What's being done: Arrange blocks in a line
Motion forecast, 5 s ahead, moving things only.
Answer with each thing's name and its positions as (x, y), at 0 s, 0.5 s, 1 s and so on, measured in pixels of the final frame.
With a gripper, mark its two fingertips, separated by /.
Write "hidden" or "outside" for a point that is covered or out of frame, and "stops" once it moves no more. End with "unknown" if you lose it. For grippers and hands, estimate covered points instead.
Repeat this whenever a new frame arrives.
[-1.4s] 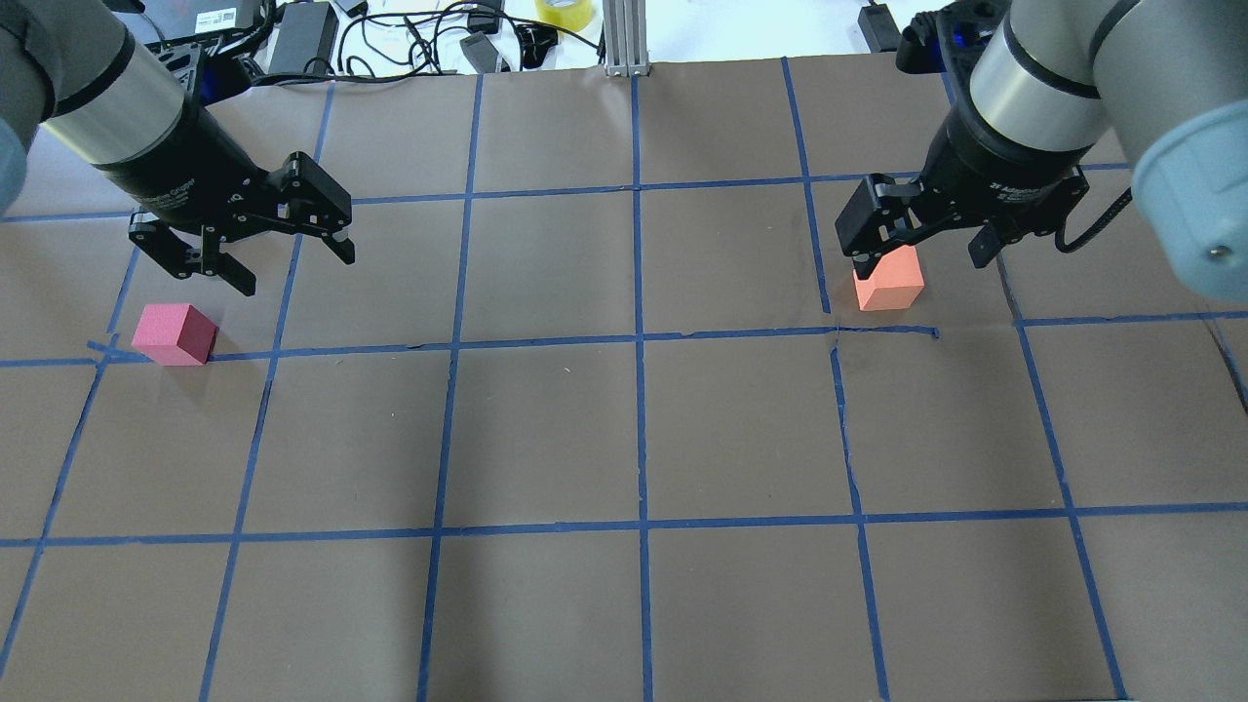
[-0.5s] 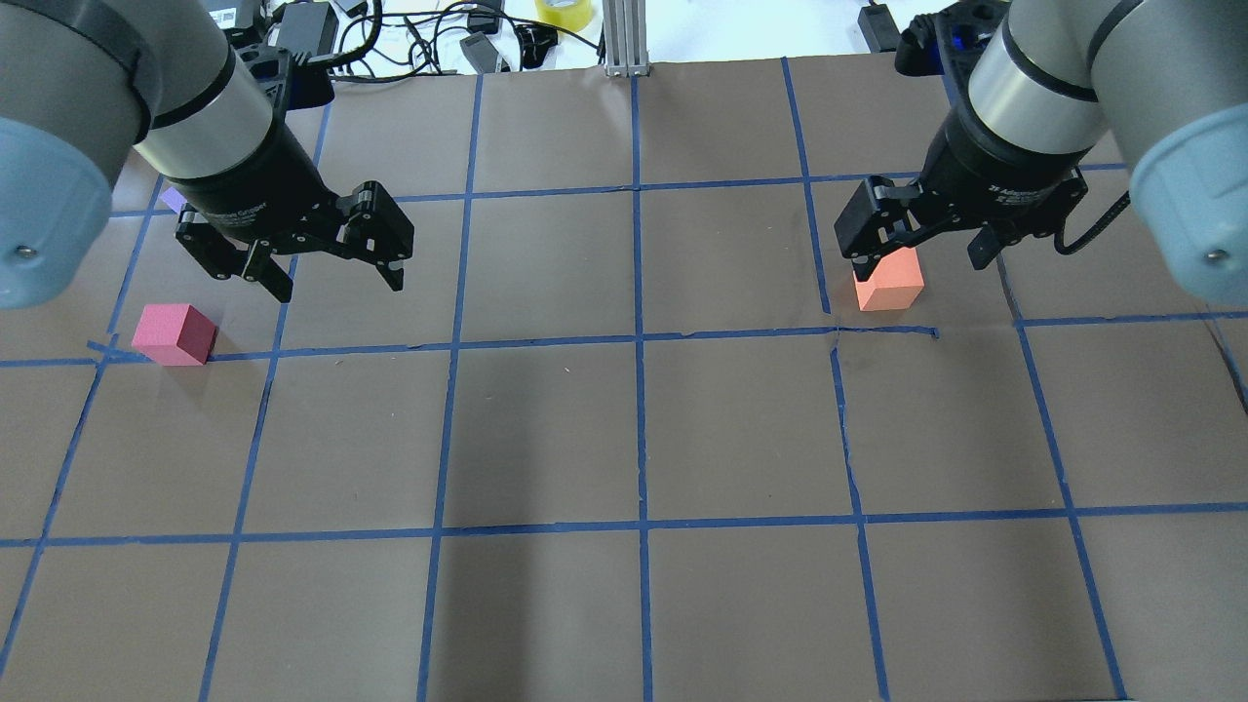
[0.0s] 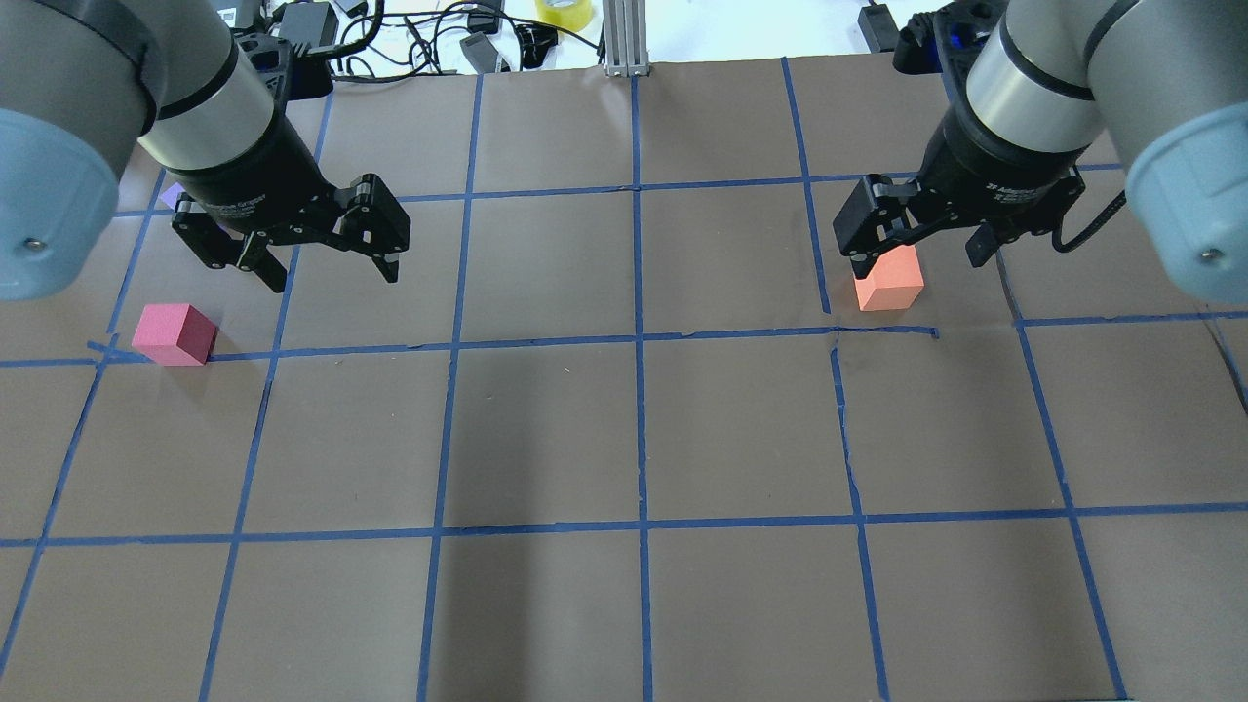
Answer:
robot's left gripper: (291, 284)/(393, 273) (293, 266)/(392, 256) (290, 264)/(391, 255) (292, 256)/(392, 247) (294, 252)/(395, 243) (298, 250)/(397, 241) (301, 251)/(399, 242) (309, 247)/(406, 238) (319, 248)/(416, 240) (330, 254)/(427, 248) (331, 255)/(427, 249)
robot's right gripper: (861, 267)/(967, 257) (861, 264)/(966, 254) (860, 265)/(965, 255) (860, 267)/(965, 256) (867, 266)/(973, 255) (894, 264)/(995, 250) (892, 228)/(980, 215) (883, 226)/(961, 216) (878, 234)/(952, 229) (872, 249)/(943, 246) (866, 263)/(935, 260)

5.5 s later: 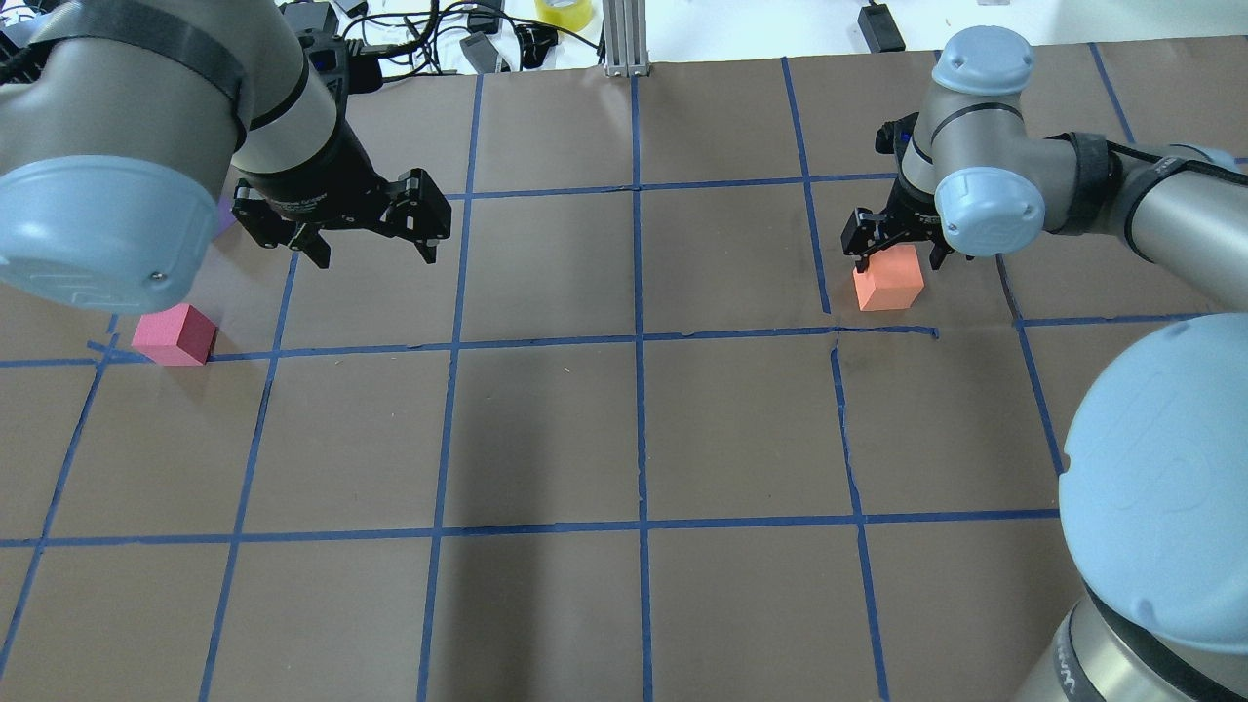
orange block: (889, 279) (888, 278) (882, 275) (819, 242) (699, 245) (617, 253) stops
robot's left gripper: (332, 260)/(428, 254) (335, 269)/(431, 263) (333, 269)/(429, 264) (332, 272)/(428, 267) (323, 270)/(420, 266) (316, 271)/(416, 267) (320, 274)/(418, 270) (321, 270)/(419, 266) (320, 268)/(417, 264) (326, 262)/(421, 256) (393, 228)/(477, 216)
robot's right gripper: (864, 267)/(932, 265) (862, 275)/(928, 273) (857, 271)/(900, 272) (803, 239)/(848, 243) (679, 236)/(722, 244) (600, 250)/(642, 253) (588, 250)/(629, 251) (589, 253)/(630, 254) (573, 246)/(638, 248) (597, 202)/(669, 206) (714, 157)/(802, 158)

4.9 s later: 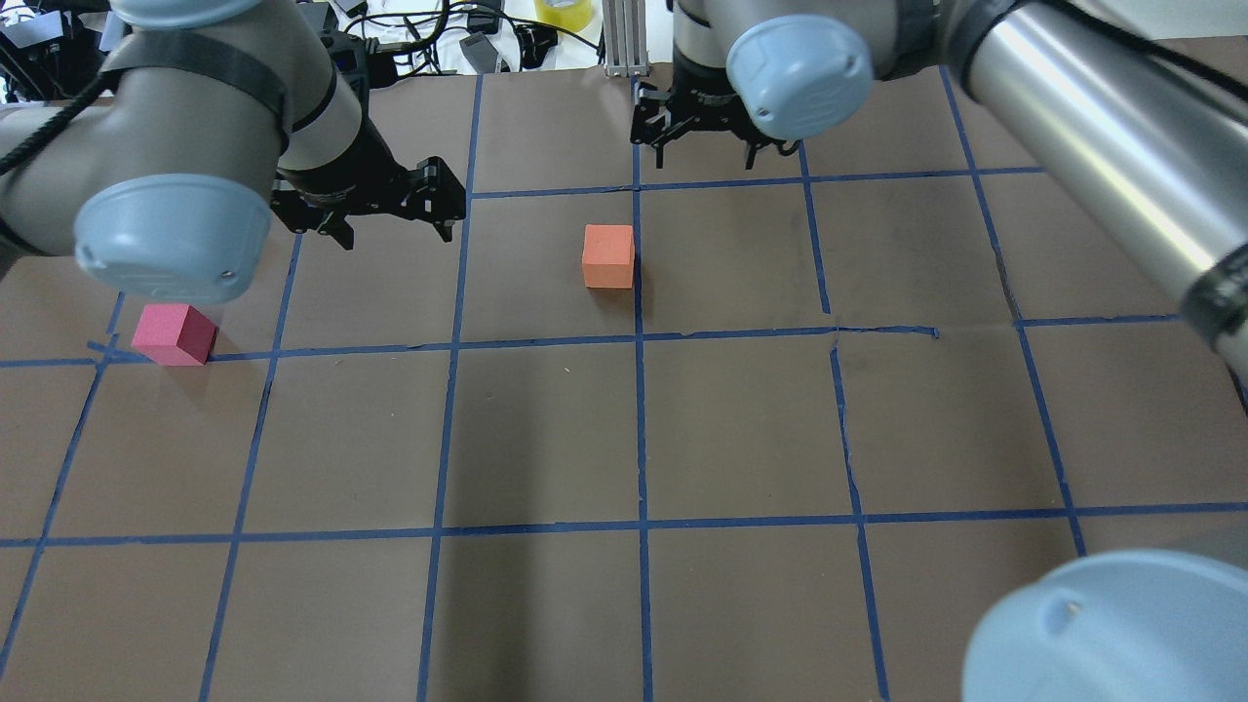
orange block: (608, 257) (608, 257) (608, 257) (608, 257) (606, 246) (493, 202) (298, 181) (173, 213) (166, 236) (173, 253) (184, 259)
robot's left gripper: (373, 232)/(459, 222) (494, 227)/(567, 210) (556, 238)/(621, 221) (567, 250)/(630, 233) (583, 251)/(631, 239) (511, 198)/(547, 194) (294, 180)/(331, 172) (147, 215)/(187, 204) (137, 244)/(175, 233) (156, 259)/(192, 247) (170, 263)/(204, 253)
robot's right gripper: (695, 154)/(779, 155) (779, 229)/(877, 226) (800, 247)/(901, 243) (812, 237)/(913, 227) (838, 220)/(940, 216) (843, 226)/(948, 224) (842, 237)/(949, 234) stops

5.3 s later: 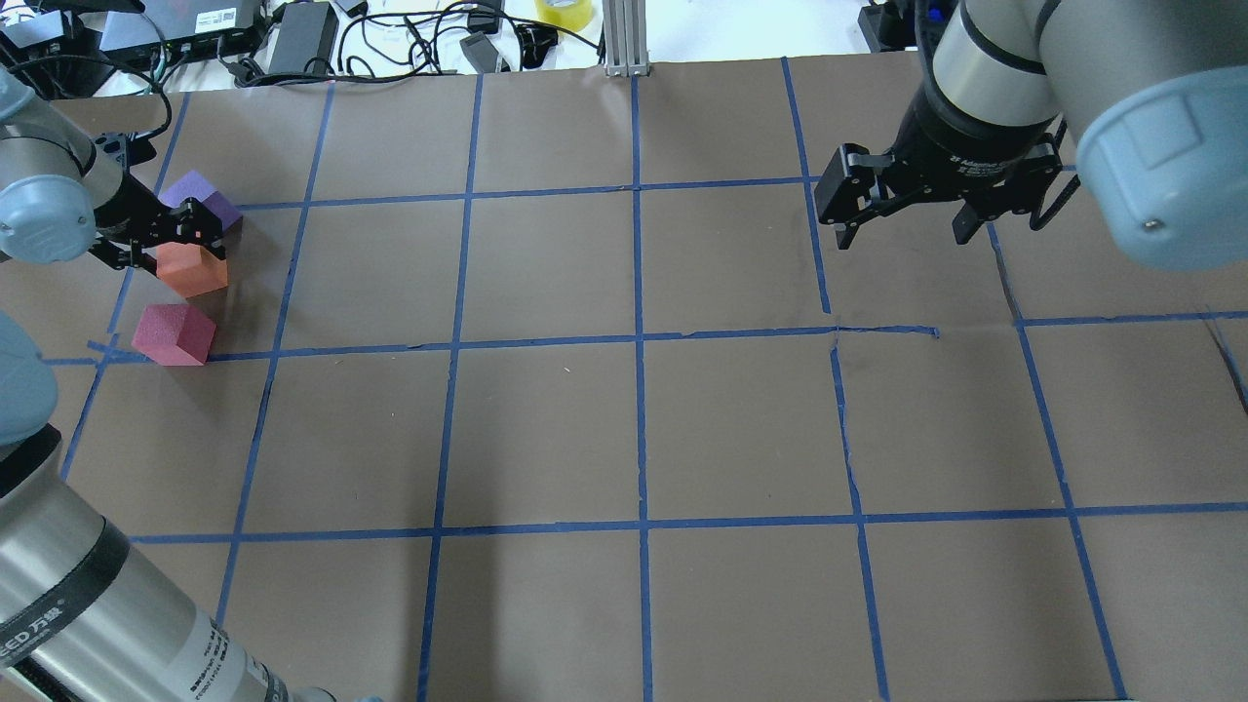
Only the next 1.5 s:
robot's left gripper: (171, 271)/(217, 257) (204, 221)/(273, 206) (235, 195)/(315, 182) (344, 195)/(435, 188)

